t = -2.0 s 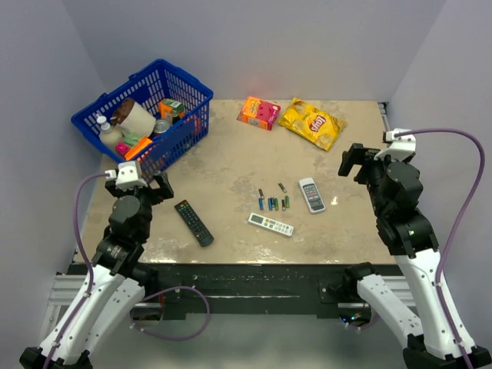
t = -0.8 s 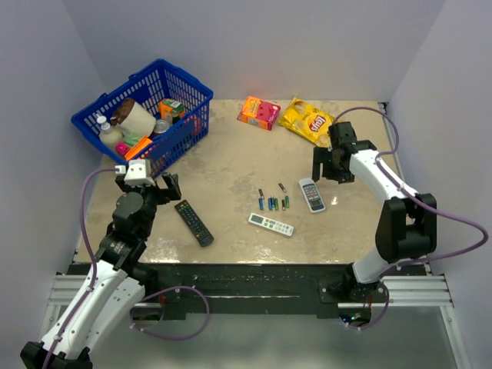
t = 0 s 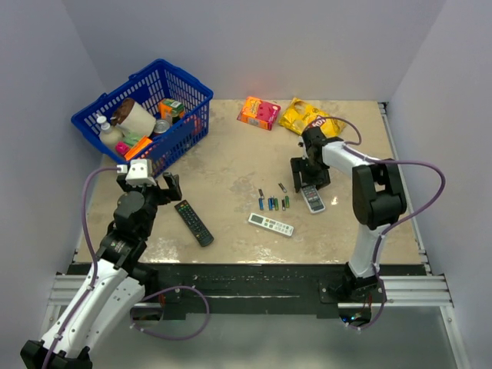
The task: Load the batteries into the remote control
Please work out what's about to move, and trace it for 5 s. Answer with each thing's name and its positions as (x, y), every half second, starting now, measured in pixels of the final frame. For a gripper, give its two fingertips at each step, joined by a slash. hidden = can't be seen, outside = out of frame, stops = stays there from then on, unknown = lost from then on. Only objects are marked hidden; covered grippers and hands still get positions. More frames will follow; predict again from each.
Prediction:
white remote with grey button face: (311, 194) (305, 187) (293, 170) (278, 164) (277, 168) (277, 169) (264, 165) (251, 166) (248, 172) (249, 173) (246, 166)
robot's left gripper: (147, 176)/(176, 175) (157, 177)/(185, 178) (201, 169)/(221, 183) (248, 166)/(255, 189) (275, 171)/(278, 195) (283, 178)/(283, 193) (272, 167)/(278, 183) (235, 167)/(245, 182) (233, 171)/(241, 188) (232, 174)/(240, 190) (221, 160)/(237, 182)
robot's right gripper: (297, 190)/(316, 189) (300, 190)/(315, 188) (293, 161)/(307, 159) (272, 161)/(279, 151) (273, 168)/(277, 154) (275, 172)/(278, 159) (274, 172)/(284, 153) (275, 158)/(292, 153) (258, 165)/(274, 165) (251, 170)/(259, 170) (255, 165)/(257, 166)

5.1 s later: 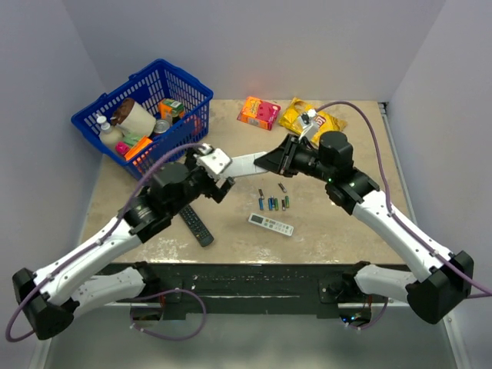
white remote with grey button face: (246, 165) (248, 153) (251, 150) (255, 155) (259, 158) (263, 160) (258, 156) (257, 153) stops
robot's left gripper: (211, 155)/(233, 176) (203, 159)/(221, 159) (230, 155)/(238, 151) (245, 147)/(246, 146) (248, 147)/(248, 146) (253, 150)/(253, 149) (248, 145)/(248, 144) (249, 145)/(250, 144) (249, 143)/(250, 141) stops
robot's right gripper: (256, 161)/(258, 161) (261, 152)/(262, 153) (262, 151)/(262, 151) (265, 157)/(266, 158) (271, 160)/(271, 161) (275, 163)/(275, 165) (277, 161)/(279, 164) (272, 153)/(278, 158) (273, 153)/(278, 156) (275, 154)/(279, 157) (274, 158)/(278, 160)

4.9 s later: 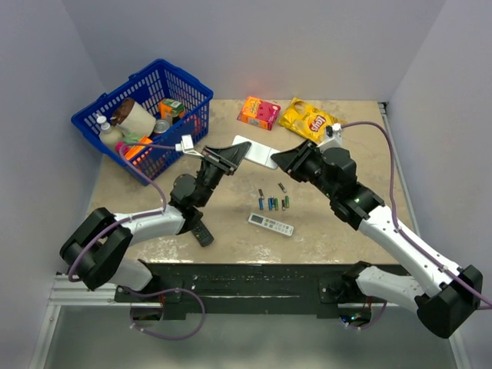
white remote with grey button face: (256, 152) (251, 151) (245, 145) (247, 147) (250, 152) stops
robot's left gripper: (248, 142)/(249, 141) (243, 141)/(244, 140) (235, 138)/(236, 136) (244, 138)/(247, 137) (248, 141)/(250, 140) (251, 141)/(253, 140) (252, 142)/(254, 141) (252, 143)/(254, 142) (254, 143)/(256, 142) (253, 143)/(255, 142) (247, 139)/(249, 137)
robot's right gripper: (273, 156)/(278, 159) (276, 162)/(277, 162) (274, 167)/(288, 151) (263, 186)/(265, 159) (261, 185)/(259, 161) (261, 184)/(259, 165) (261, 184)/(258, 165) (262, 182)/(260, 167) (264, 183)/(262, 169) (261, 182)/(259, 170) (265, 187)/(263, 178)

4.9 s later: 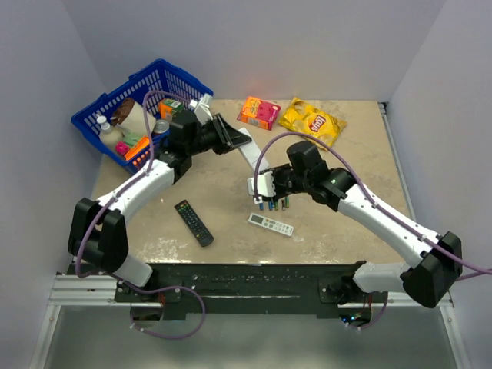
white remote with grey button face: (253, 151) (246, 152) (240, 153) (240, 152) (241, 153) (242, 154) (244, 156) stops
robot's left gripper: (248, 140)/(250, 138) (239, 142)/(241, 140) (231, 144)/(233, 143) (234, 142)/(236, 141) (236, 142)/(239, 142) (238, 143)/(240, 143) (239, 144)/(242, 145) (241, 149)/(244, 149) (244, 149)/(247, 149) (243, 148)/(246, 149) (240, 149)/(243, 149)
robot's right gripper: (264, 186)/(263, 176) (263, 184)/(267, 165) (253, 160)/(271, 159) (256, 161)/(269, 167) (256, 158)/(267, 165) (256, 159)/(265, 164) (255, 164)/(263, 169) (257, 174)/(264, 178) (259, 165)/(266, 170) (262, 169)/(265, 171) (265, 172)/(268, 174)

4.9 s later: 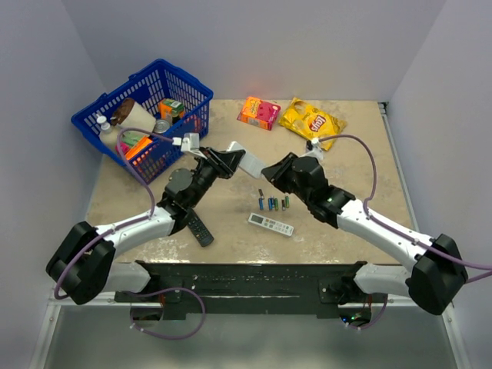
white remote with grey button face: (246, 159) (243, 154) (245, 152) (249, 150) (254, 152) stops
robot's left gripper: (241, 149)/(244, 149) (232, 138)/(235, 139) (238, 142)/(241, 141) (242, 142)/(245, 141) (250, 141)/(253, 140) (254, 143)/(257, 143) (255, 144)/(258, 144) (254, 146)/(258, 145) (255, 146)/(258, 146) (254, 147)/(257, 146) (251, 144)/(254, 144)
robot's right gripper: (264, 171)/(267, 173) (272, 184)/(279, 187) (265, 183)/(281, 165) (260, 183)/(273, 158) (268, 183)/(273, 155) (265, 184)/(263, 161) (266, 187)/(263, 168) (267, 188)/(263, 169) (265, 189)/(261, 171) stops

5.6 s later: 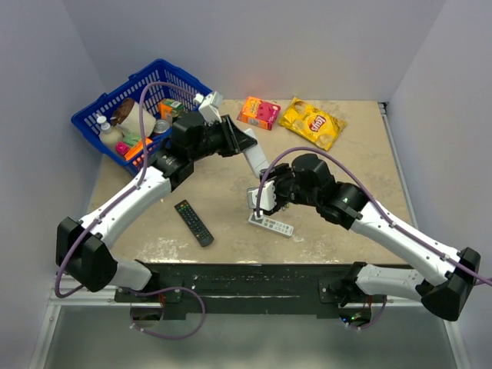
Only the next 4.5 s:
white remote with grey button face: (255, 153) (254, 154) (253, 155) (250, 157) (246, 157) (239, 156) (236, 154) (236, 154) (235, 154) (234, 150)
robot's left gripper: (253, 141)/(256, 141) (253, 142)/(256, 142) (252, 144)/(255, 143) (250, 145)/(254, 145) (247, 145)/(250, 144) (234, 139)/(237, 138) (229, 141)/(232, 141) stops
robot's right gripper: (263, 189)/(261, 171) (262, 185)/(260, 167) (262, 185)/(260, 167) (260, 185)/(257, 169) (262, 190)/(258, 175) (265, 199)/(270, 175) (252, 188)/(271, 170) (243, 182)/(262, 165) (241, 177)/(253, 165) (250, 172)/(250, 172)

